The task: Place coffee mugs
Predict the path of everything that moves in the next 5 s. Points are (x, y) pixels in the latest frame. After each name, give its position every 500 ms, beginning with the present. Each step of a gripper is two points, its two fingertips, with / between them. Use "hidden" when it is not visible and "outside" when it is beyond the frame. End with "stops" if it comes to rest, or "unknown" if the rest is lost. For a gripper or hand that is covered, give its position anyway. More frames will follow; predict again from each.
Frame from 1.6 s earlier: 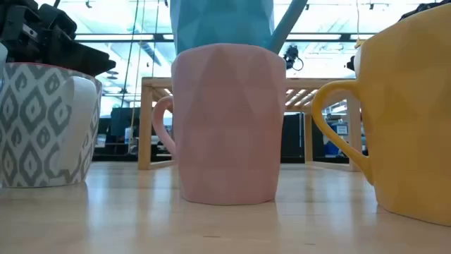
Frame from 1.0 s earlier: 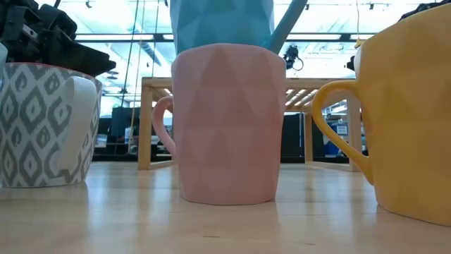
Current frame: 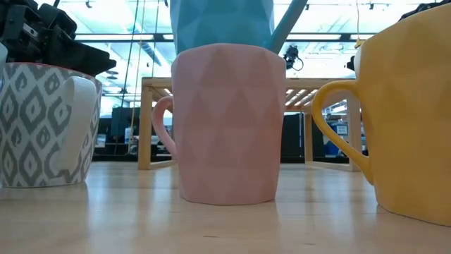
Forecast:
gray and white patterned mug: (42, 124) (42, 124) (42, 124) (42, 124) (42, 124) (42, 124) (42, 124) (42, 124) (35, 125) (31, 115) (33, 98)
robot's left gripper: (116, 63)/(109, 56) (116, 61)/(109, 54) (118, 41)/(111, 29) (125, 50)/(116, 32) (136, 33)/(125, 13) (115, 39)/(96, 13) (91, 82)/(69, 60) (86, 113)/(65, 97) (76, 123)/(62, 114) (70, 121)/(67, 119) (70, 121)/(67, 119)

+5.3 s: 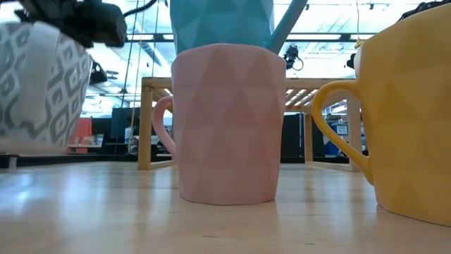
gray and white patterned mug: (34, 88) (95, 33) (131, 0) hidden hidden hidden hidden hidden hidden hidden hidden
robot's left gripper: (72, 97)/(69, 94) (106, 1)/outside outside (196, 14)/(196, 14) (194, 63)/(194, 63) (190, 72)/(190, 72) (190, 76)/(191, 76) (191, 79)/(192, 78) (195, 78)/(196, 77) stops

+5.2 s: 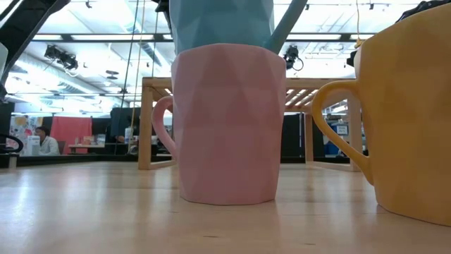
robot's left gripper: (196, 78)/(199, 76) (197, 77)/(199, 75) (198, 75)/(200, 73) (197, 71)/(199, 69) (191, 46)/(193, 43) (164, 2)/outside (152, 11)/outside (159, 52)/(153, 41) stops
robot's right gripper: (349, 52)/(345, 58) (349, 52)/(345, 58) (349, 52)/(345, 58) (349, 52)/(345, 58) (349, 41)/(345, 50) (356, 1)/(351, 13) outside outside/(381, 4) outside outside outside

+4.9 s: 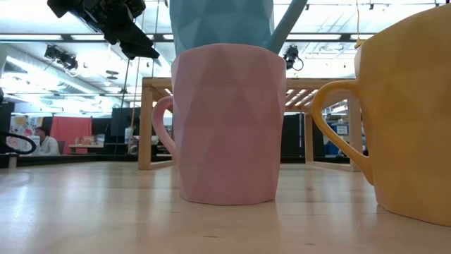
robot's right gripper: outside outside outside outside outside outside outside outside outside (433, 25)/(437, 27) (331, 12)/(333, 14)

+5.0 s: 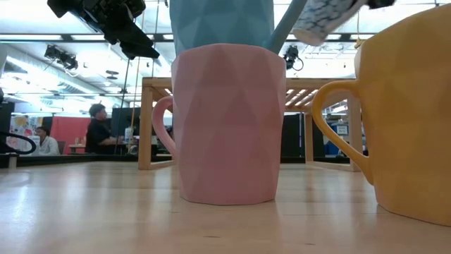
gray and white patterned mug: (326, 11) (271, 28) hidden hidden hidden hidden hidden hidden hidden hidden hidden
robot's right gripper: (331, 12)/(333, 14) (273, 37)/(275, 39) (252, 63)/(253, 65) (247, 65)/(249, 66) (245, 67)/(246, 68) (245, 74)/(246, 75) (245, 74)/(247, 75) (241, 73)/(243, 75) (241, 73)/(243, 75) (239, 72)/(242, 74) (235, 70)/(239, 73)

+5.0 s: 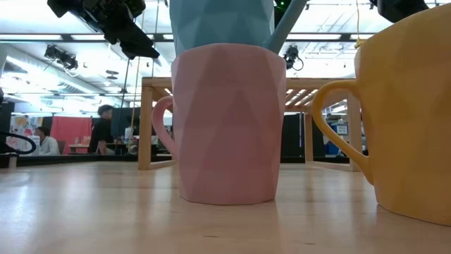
robot's right gripper: (235, 70)/(239, 73) (232, 68)/(236, 71) (231, 67)/(237, 72) (230, 66)/(236, 72) (231, 66)/(237, 72) (236, 45)/(242, 52) outside outside outside outside outside

